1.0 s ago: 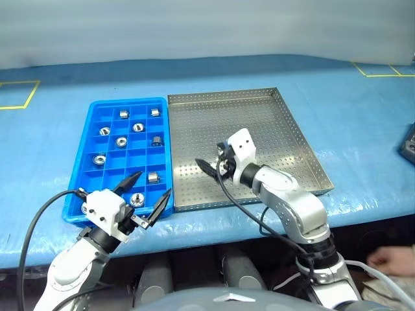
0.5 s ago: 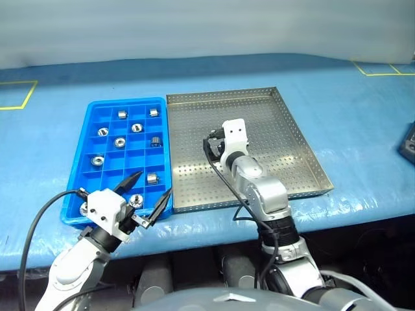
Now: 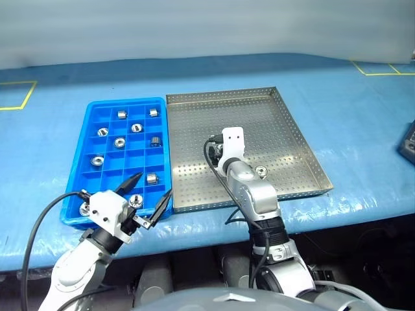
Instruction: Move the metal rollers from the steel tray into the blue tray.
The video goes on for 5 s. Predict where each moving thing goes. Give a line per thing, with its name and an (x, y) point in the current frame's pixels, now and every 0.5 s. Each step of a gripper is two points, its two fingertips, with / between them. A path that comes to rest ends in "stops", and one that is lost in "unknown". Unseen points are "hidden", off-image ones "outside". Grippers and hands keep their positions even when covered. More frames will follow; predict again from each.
silver metal roller: (220, 151) (190, 146) (160, 141) (161, 150) (155, 153) (136, 159) (125, 163) (125, 163) (134, 159) hidden hidden
silver metal roller: (261, 172) (269, 176) (277, 181) (284, 185) (280, 183) hidden (251, 168) (248, 168) (203, 151) (158, 155) (144, 167)
left gripper: (143, 172)/(172, 189) (124, 181)/(157, 191) (106, 190)/(142, 194) (110, 191)/(145, 196) (127, 177)/(160, 187) (146, 167)/(176, 181) (152, 166)/(180, 181) (150, 168)/(178, 181) (129, 174)/(161, 184) (107, 190)/(143, 194) (99, 198)/(137, 199)
right gripper: (211, 153)/(226, 148) (183, 149)/(196, 143) (155, 145)/(166, 137) (150, 151)/(166, 142) (169, 135)/(188, 125) (223, 142)/(245, 136) (240, 163)/(260, 157) (241, 169)/(256, 164) (193, 152)/(207, 145) (148, 159)/(162, 150) (133, 172)/(148, 162)

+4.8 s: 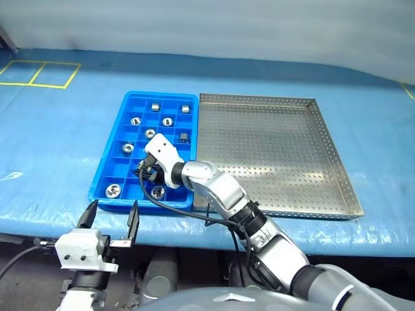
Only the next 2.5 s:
silver metal roller: (144, 167) (144, 167) (144, 168) (142, 169) (134, 172) hidden
left gripper: (98, 200)/(136, 200) (100, 196)/(139, 198) (102, 193)/(141, 195) (105, 186)/(144, 189) (112, 161)/(147, 170) (123, 141)/(156, 150)
right gripper: (134, 172)/(148, 162) (131, 172)/(148, 161) (129, 173)/(148, 160) (131, 169)/(152, 153) (157, 152)/(179, 131) (201, 163)/(224, 147)

